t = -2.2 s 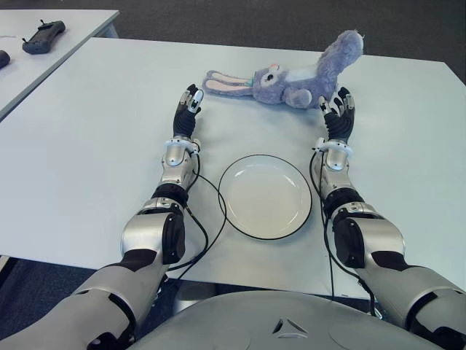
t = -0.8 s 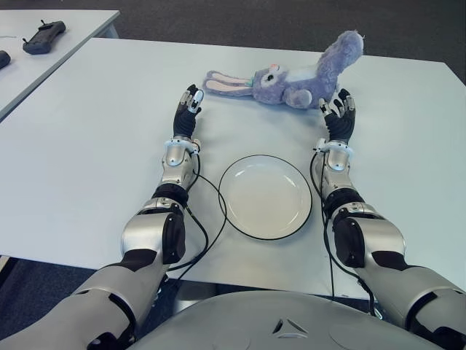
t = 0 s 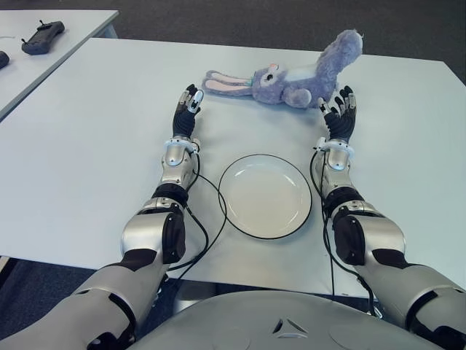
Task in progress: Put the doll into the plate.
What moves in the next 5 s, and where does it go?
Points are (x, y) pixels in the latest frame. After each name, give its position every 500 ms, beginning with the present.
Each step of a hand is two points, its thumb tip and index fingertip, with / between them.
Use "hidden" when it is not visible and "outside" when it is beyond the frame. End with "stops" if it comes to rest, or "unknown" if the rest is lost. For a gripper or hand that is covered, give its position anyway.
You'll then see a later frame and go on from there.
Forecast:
right robot hand: (320, 98)/(347, 86) (322, 96)/(351, 83) (327, 95)/(358, 81) (332, 92)/(362, 78) (336, 91)/(364, 76) (341, 84)/(369, 69) (347, 69)/(376, 51) (349, 65)/(379, 45) (349, 60)/(377, 42) (348, 55)/(375, 39) (346, 49)/(371, 36)

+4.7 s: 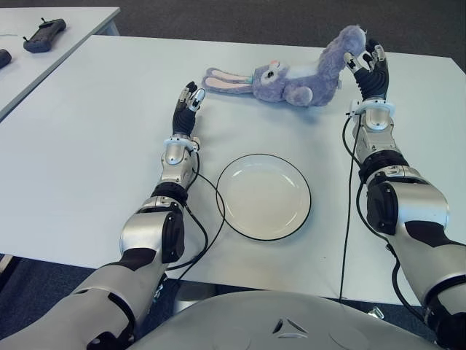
purple plush rabbit doll: (295, 79) (295, 79) (295, 78) (296, 77) (296, 76) (297, 76) (298, 76) (300, 76) (306, 78) (310, 79) (312, 79)
right robot hand: (347, 53)/(373, 39) (346, 47)/(370, 34) (342, 46)/(367, 33) (337, 48)/(363, 35) (332, 44)/(356, 31) (334, 46)/(354, 34) (339, 48)/(354, 39) (343, 50)/(353, 44) (345, 53)/(354, 47) (348, 54)/(356, 48) (350, 53)/(358, 48)

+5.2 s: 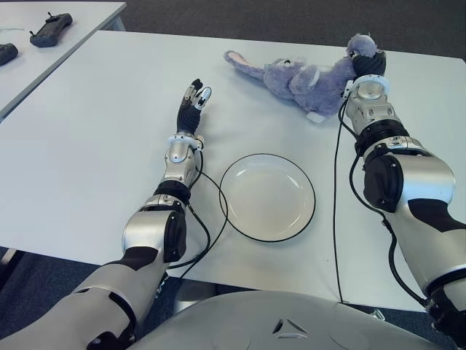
purple plush rabbit doll: (312, 79) (313, 79) (317, 75) (324, 63) (330, 59) (331, 74) (328, 92) (322, 105) (318, 107) (320, 96) (326, 71)
right robot hand: (351, 53)/(359, 48) (352, 52)/(360, 47) (355, 44)/(364, 37) (364, 19)/(375, 16) (370, 6)/(383, 2) (365, 25)/(380, 14) (353, 51)/(368, 36) (341, 70)/(356, 49) (337, 75)/(350, 52) (344, 61)/(359, 37) (363, 26)/(382, 6)

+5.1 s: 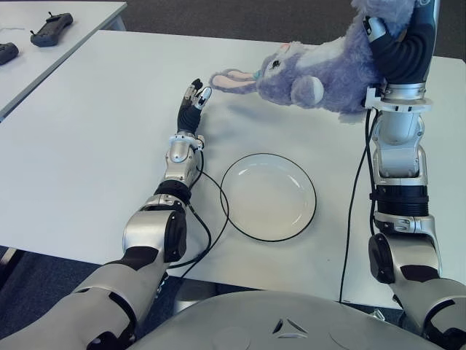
purple plush rabbit doll: (328, 66) (318, 68) (308, 70) (299, 71) (284, 93) (269, 114) (257, 133) (255, 141) (253, 148) stops
right robot hand: (367, 19)/(387, 0) (351, 25)/(371, 2) (336, 31)/(356, 5) (320, 37)/(341, 7) (299, 73)/(309, 40) (277, 109)/(277, 73) (259, 141)/(252, 104) (261, 158)/(252, 123) (261, 172)/(253, 139) stops

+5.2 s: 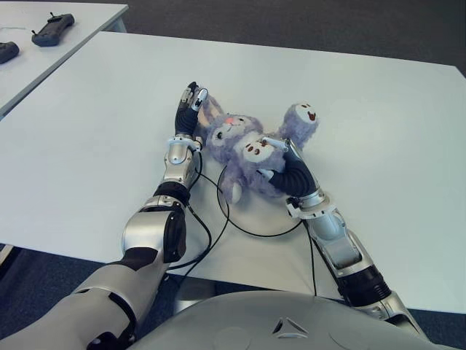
purple plush rabbit doll: (253, 149) (250, 151) (245, 155) (243, 157) (242, 159) (241, 160) (243, 163) stops
white plate with dark rim: (264, 193) (261, 194) (259, 195) (258, 196) (258, 198) (258, 199) (261, 202) stops
right robot hand: (258, 171)/(256, 142) (254, 173)/(254, 145) (245, 179)/(248, 150) (242, 183)/(244, 153) (240, 187)/(241, 157) (235, 192)/(238, 156) (224, 209)/(232, 143) (225, 210)/(231, 145) (225, 209)/(230, 146) (226, 211)/(233, 144) (227, 215)/(237, 142)

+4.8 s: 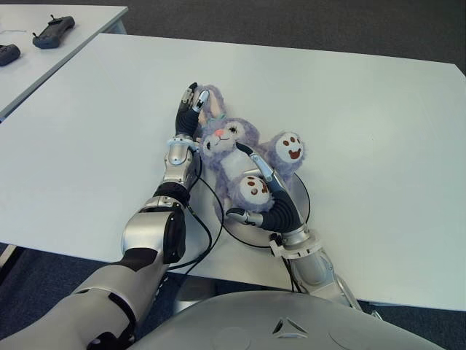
purple plush rabbit doll: (246, 163) (246, 162) (246, 160) (245, 159) (246, 154) (247, 150) stops
right robot hand: (226, 213)/(236, 143) (229, 218)/(238, 141) (235, 223)/(239, 139) (242, 228)/(241, 137) (252, 223)/(249, 129) (259, 214)/(258, 119) (258, 210)/(258, 117) (258, 208)/(256, 114) (259, 206)/(252, 103) (261, 203)/(250, 101) (265, 200)/(255, 98)

